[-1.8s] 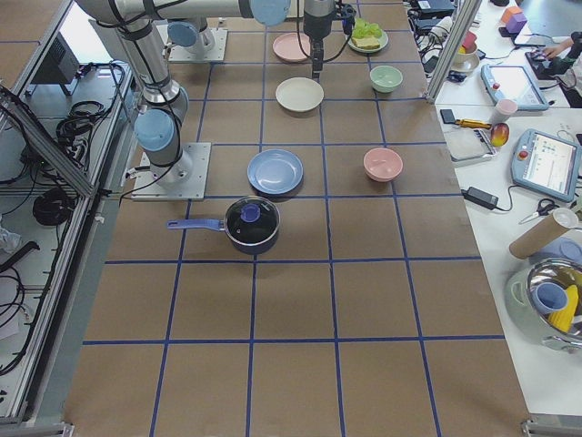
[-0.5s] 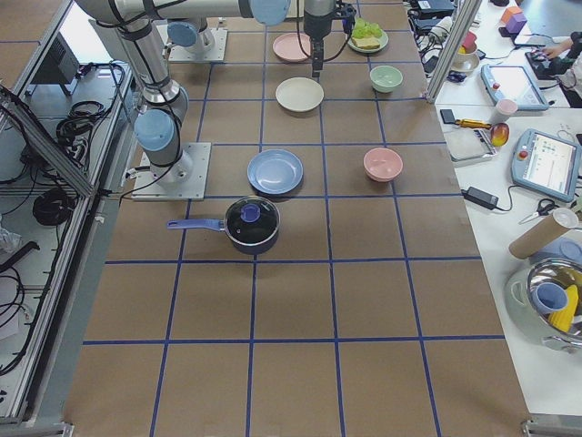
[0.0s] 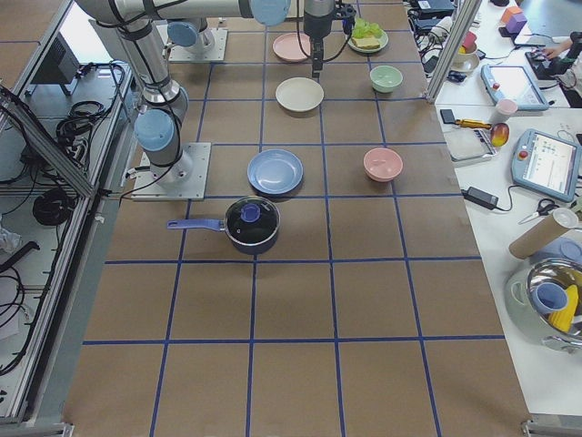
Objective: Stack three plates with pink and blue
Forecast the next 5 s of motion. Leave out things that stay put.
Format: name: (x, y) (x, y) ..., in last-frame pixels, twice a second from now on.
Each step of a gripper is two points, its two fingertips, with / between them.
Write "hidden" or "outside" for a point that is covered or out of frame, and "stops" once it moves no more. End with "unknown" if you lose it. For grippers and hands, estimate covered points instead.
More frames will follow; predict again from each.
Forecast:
robot's left gripper: outside outside/(293, 2) (293, 21)/(292, 28) (289, 34)/(289, 40) (288, 39)/(288, 45) (290, 46)/(290, 53) (291, 52)/(291, 58) (293, 56)/(292, 61) (294, 59)/(294, 62) (296, 57)/(296, 59) (298, 56)/(298, 57)
robot's right gripper: (314, 56)/(315, 76) (315, 67)/(315, 87) (314, 100)/(312, 121) (300, 134)/(298, 155) (285, 161)/(283, 182) (279, 170)/(277, 190) (276, 180)/(272, 200) (276, 182)/(273, 202) (274, 187)/(273, 199) (274, 192)/(274, 193) (277, 189)/(277, 190)

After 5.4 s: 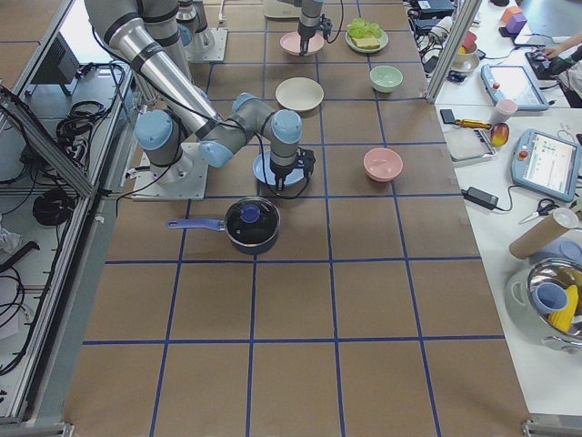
pink plate: (302, 43) (305, 46) (306, 58) (306, 67) (303, 74) (299, 81) (299, 85) (299, 88) stops
robot's left gripper: (302, 54)/(302, 54) (306, 59)/(306, 59) (309, 68)/(309, 69) (309, 81)/(309, 82) (306, 90)/(306, 91) (303, 96)/(303, 97) (302, 102)/(303, 102) (303, 103)/(303, 104) (304, 103)/(304, 104) (304, 103)/(304, 104) (303, 93)/(306, 107)

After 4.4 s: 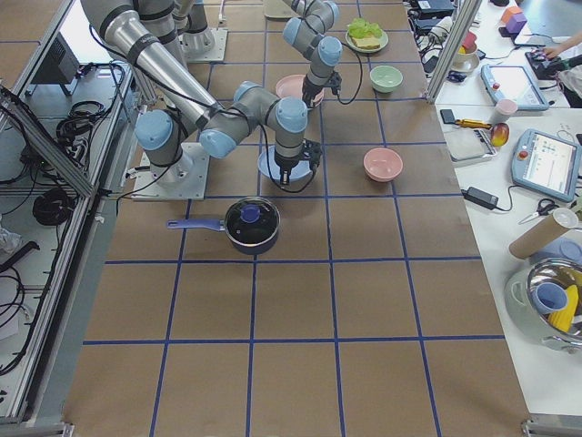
blue plate: (285, 162) (285, 161) (286, 159) (287, 144) (293, 124) (300, 105) (305, 91) (307, 87) (304, 87) stops
robot's left gripper: (304, 103)/(304, 104) (303, 96)/(305, 108) (307, 81)/(310, 100) (319, 53)/(323, 70) (326, 18)/(328, 34) outside/(325, 4) outside outside outside outside outside
robot's right gripper: (285, 181)/(285, 182) (285, 181)/(285, 182) (285, 179)/(285, 180) (285, 164)/(285, 165) (284, 143)/(284, 144) (289, 124)/(289, 125) (301, 103)/(301, 104) (299, 96)/(299, 97) stops

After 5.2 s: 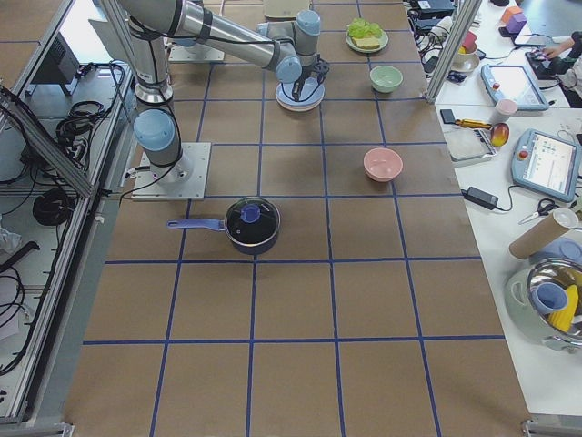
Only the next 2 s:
robot's right gripper: (302, 93)/(300, 101) (319, 88)/(317, 101) (317, 72)/(315, 91) (319, 51)/(319, 70) (319, 54)/(319, 73)

